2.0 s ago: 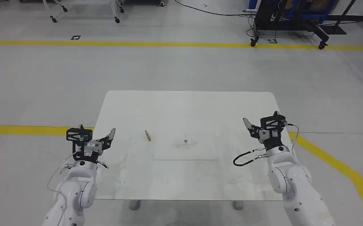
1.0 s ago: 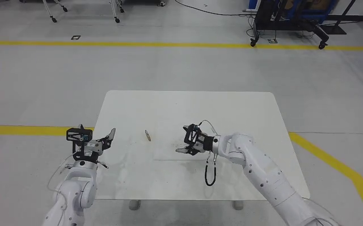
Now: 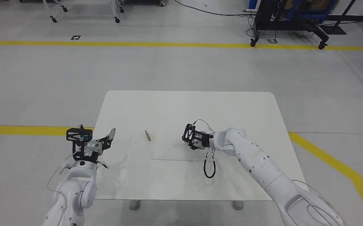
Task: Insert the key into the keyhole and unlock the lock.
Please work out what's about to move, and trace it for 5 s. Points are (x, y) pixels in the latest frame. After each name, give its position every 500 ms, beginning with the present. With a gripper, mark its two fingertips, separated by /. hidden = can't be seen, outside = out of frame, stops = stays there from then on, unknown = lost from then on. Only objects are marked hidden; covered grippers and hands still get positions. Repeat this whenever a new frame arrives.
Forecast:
small silver key: hidden (192, 131) (205, 127) (205, 123) (199, 117) (191, 119) (187, 121) (183, 124) stops
robot's left gripper: (81, 126)/(118, 130) (81, 126)/(118, 130) (81, 126)/(118, 130) (81, 123)/(117, 123) (80, 123)/(101, 112) (154, 128)/(151, 112) (162, 125)/(163, 113) (172, 127)/(175, 124) (181, 124)/(183, 123) stops
robot's right gripper: (183, 140)/(183, 140) (191, 129)/(191, 128) (206, 124)/(206, 124) (205, 123)/(205, 123) (206, 114)/(206, 114) (190, 115)/(190, 115) (187, 117)/(187, 118) (184, 121)/(184, 121) stops

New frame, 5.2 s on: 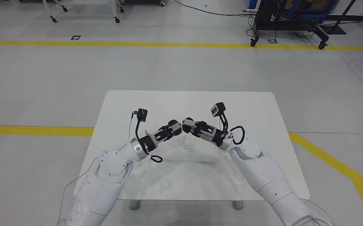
small silver key: (182, 124) (184, 131) (186, 136) (186, 137) (187, 138) (194, 131) (205, 118) (214, 107) stops
brass padlock: (148, 136) (148, 136) (148, 136) (148, 136) (148, 136) (148, 136) (148, 136) (148, 136) (148, 135) (145, 131) (142, 127)
robot's left gripper: (181, 123)/(181, 123) (183, 126)/(183, 126) (184, 137)/(184, 137) (186, 139)/(186, 139) (186, 139)/(186, 139) (156, 122)/(164, 125) (109, 143)/(138, 146) (124, 136)/(154, 138) (137, 133)/(154, 134) (140, 132)/(152, 132) (147, 131)/(148, 131)
robot's right gripper: (183, 121)/(182, 122) (191, 117)/(184, 126) (197, 139)/(194, 136) (189, 139)/(188, 139) (187, 141)/(187, 141) (198, 127)/(198, 127) (215, 110)/(215, 110) stops

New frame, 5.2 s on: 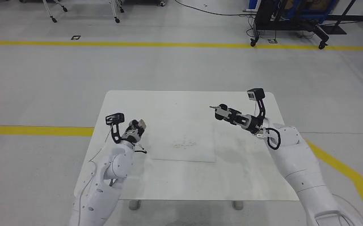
brass padlock: (141, 125) (140, 116) (136, 118) (133, 132) (137, 137) (141, 142) (143, 145) stops
robot's left gripper: (140, 122)/(141, 122) (127, 108)/(127, 108) (141, 120)/(141, 120) (132, 123)/(132, 123) (136, 133)/(137, 133) (143, 139)/(144, 139) (146, 142)/(147, 142) (146, 141)/(147, 141) (144, 139)/(149, 142) (140, 140)/(148, 145) (143, 143)/(148, 147)

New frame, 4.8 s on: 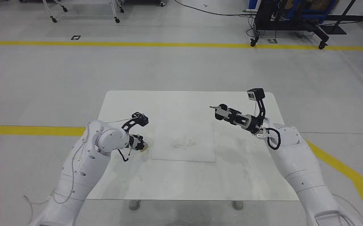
small silver key: (214, 107) (214, 107) (206, 106) (199, 105) (201, 97) (194, 103) (199, 100) (208, 94) (213, 92) (199, 102) (189, 110)
brass padlock: (143, 146) (142, 147) (152, 133) (162, 119) (183, 119) (185, 117) (182, 109) (179, 101) (182, 99) (183, 101) (183, 103)
robot's left gripper: (142, 142)/(148, 146) (141, 145)/(141, 145) (141, 125)/(141, 125) (155, 118)/(155, 118) (184, 117)/(184, 117) (191, 116)/(191, 116) (189, 109)/(189, 109) (182, 94)/(182, 94) (184, 93)/(184, 93) (183, 97)/(183, 97) (189, 98)/(189, 98)
robot's right gripper: (215, 110)/(215, 110) (215, 110)/(215, 110) (215, 110)/(215, 110) (204, 107)/(204, 107) (205, 98)/(204, 97) (193, 105)/(193, 105) (202, 100)/(202, 100) (210, 96)/(210, 96) (216, 95)/(216, 95) (207, 98)/(207, 98) (194, 123)/(194, 123)

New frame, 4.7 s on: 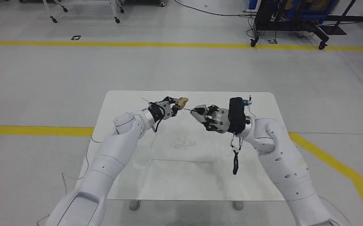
small silver key: (188, 110) (190, 110) (192, 110) (194, 110) (197, 109) (199, 110) (202, 110) (202, 108) (199, 106) (195, 103) (194, 102)
brass padlock: (181, 102) (184, 103) (186, 103) (188, 104) (191, 104) (192, 106) (194, 107) (194, 106) (191, 103) (189, 100) (188, 99)
robot's left gripper: (185, 99)/(185, 98) (189, 98)/(189, 98) (189, 102)/(189, 102) (190, 101)/(190, 101) (192, 101)/(192, 101) (194, 104)/(194, 104) (195, 104)/(195, 104) (196, 104)/(196, 104) (197, 106)/(197, 106) (193, 103)/(193, 102) (188, 93)/(188, 93)
robot's right gripper: (190, 112)/(190, 112) (192, 122)/(192, 122) (199, 109)/(199, 109) (196, 111)/(196, 111) (200, 110)/(200, 109) (201, 110)/(201, 109) (205, 108)/(204, 108) (207, 108)/(207, 107) (205, 109)/(205, 108) (206, 117)/(201, 101) (202, 124)/(213, 91)

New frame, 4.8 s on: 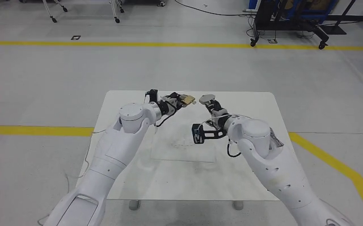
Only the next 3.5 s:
small silver key: (193, 102) (195, 103) (197, 104) (200, 104) (199, 105) (193, 121) (188, 144) (182, 145)
brass padlock: (187, 99) (189, 99) (191, 99) (194, 99) (193, 100) (188, 115) (186, 137) (182, 137)
robot's left gripper: (187, 96)/(188, 96) (192, 94)/(192, 94) (193, 96)/(193, 95) (195, 97)/(195, 97) (192, 94)/(192, 94) (186, 115)/(186, 114) (186, 134)/(192, 131) (162, 104)/(175, 95)
robot's right gripper: (207, 123)/(204, 95) (194, 120)/(203, 99) (197, 108)/(200, 101) (199, 105)/(199, 105) (201, 108)/(204, 102) (213, 118)/(233, 85) (213, 118)/(233, 85) (220, 105)/(246, 79)

